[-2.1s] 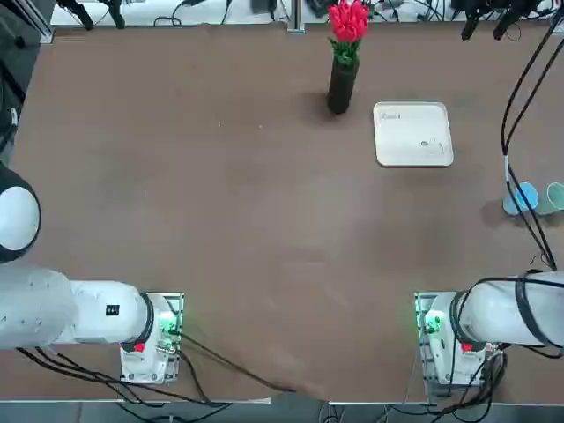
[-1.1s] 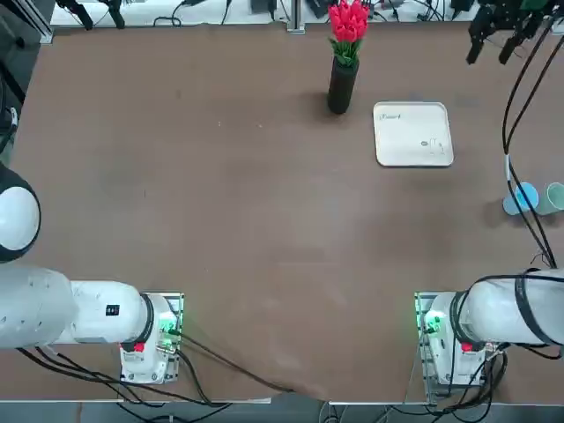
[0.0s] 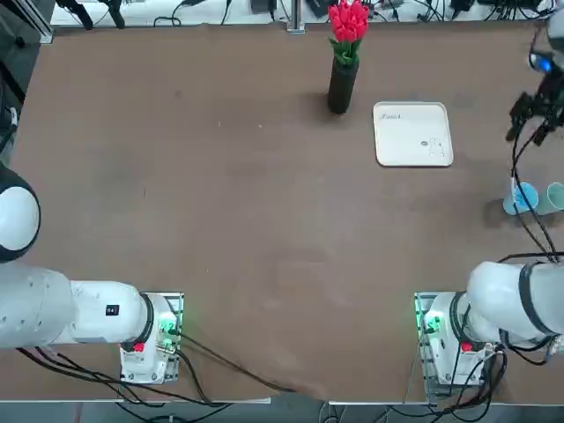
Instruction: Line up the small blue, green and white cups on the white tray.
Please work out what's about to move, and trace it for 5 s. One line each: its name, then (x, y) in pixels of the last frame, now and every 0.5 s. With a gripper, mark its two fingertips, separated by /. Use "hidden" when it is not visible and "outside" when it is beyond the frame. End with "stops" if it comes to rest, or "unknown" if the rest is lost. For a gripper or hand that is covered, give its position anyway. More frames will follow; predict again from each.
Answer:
small blue cup: (521, 198) (521, 198) (521, 198) (520, 199) (519, 197) (518, 193) (485, 151) (421, 112) (398, 118) (392, 126) (392, 124)
right gripper: (509, 140)/(537, 145) (507, 171)/(533, 177) (504, 189)/(529, 195) (501, 195)/(524, 200) (502, 196)/(518, 197) (504, 193)/(513, 191) (473, 151)/(480, 151) (408, 113)/(413, 111) (386, 120)/(391, 117) (381, 126)/(388, 123) (387, 109)/(403, 112)

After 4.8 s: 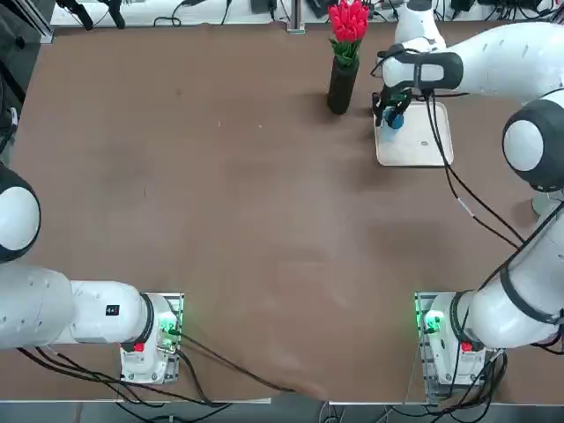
small green cup: (551, 198) (551, 198) (551, 198) (551, 198) (551, 198) (551, 198) (552, 199) (552, 199) (553, 200) (553, 200) (546, 178)
right gripper: (377, 125)/(389, 125) (396, 93)/(417, 99) (432, 73)/(456, 85) (492, 87)/(513, 106) (537, 108)/(556, 130) outside outside outside (542, 183)/(554, 195) (544, 185)/(551, 191) (538, 163)/(545, 168)

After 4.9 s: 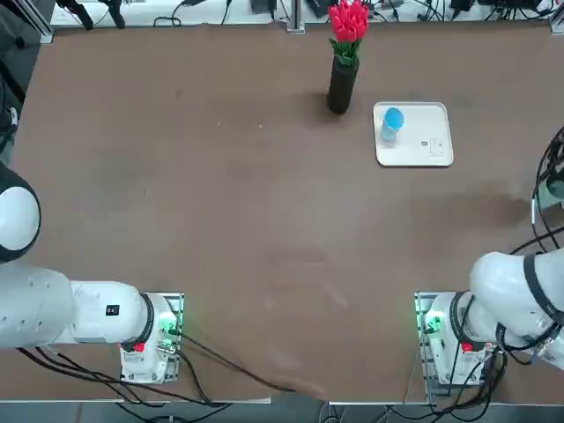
small green cup: (553, 192) (526, 134) (459, 111) (432, 114) (417, 119) (419, 124) stops
right gripper: (545, 178)/(551, 183) (518, 118)/(528, 123) (452, 95)/(457, 101) (427, 100)/(432, 107) (412, 105)/(417, 112) (414, 110)/(419, 117) (417, 112)/(422, 119) (415, 113)/(419, 120) (415, 109)/(419, 120) (428, 90)/(434, 112) (489, 88)/(499, 112)

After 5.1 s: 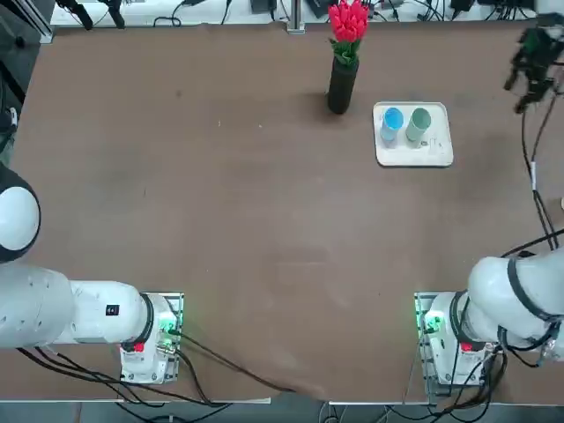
small white cup: (562, 198) (562, 198) (562, 198) (562, 198) (562, 198) (562, 198) (562, 192) (546, 171) (511, 142) (475, 114) (454, 117)
right gripper: (507, 89)/(518, 113) outside outside outside outside outside outside outside outside (467, 100)/(473, 106) (447, 104)/(453, 111)

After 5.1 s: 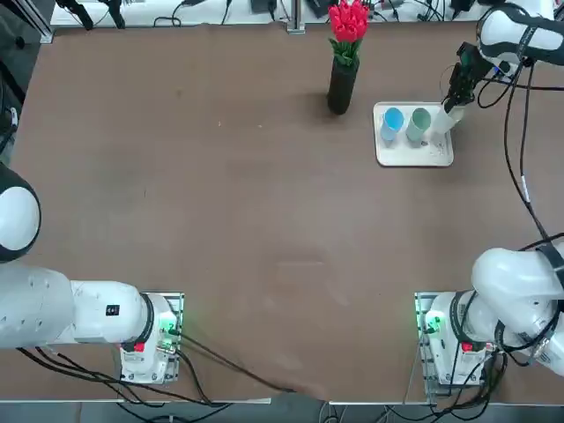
right gripper: (442, 105)/(448, 112) (441, 106)/(446, 113) (439, 107)/(444, 114) (437, 112)/(441, 119) (438, 112)/(442, 119) (438, 113)/(442, 120) (442, 102)/(447, 123) (450, 76)/(460, 100) (465, 61)/(482, 79) (482, 51)/(506, 62) (483, 40)/(511, 42)

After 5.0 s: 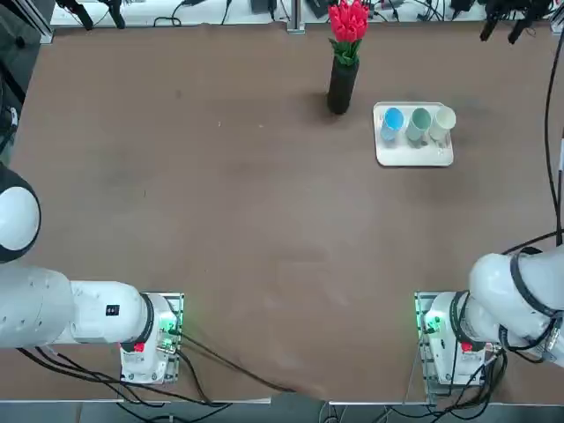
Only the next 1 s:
right gripper: (483, 40)/(511, 42) (475, 30)/(503, 24) (465, 41)/(494, 34)

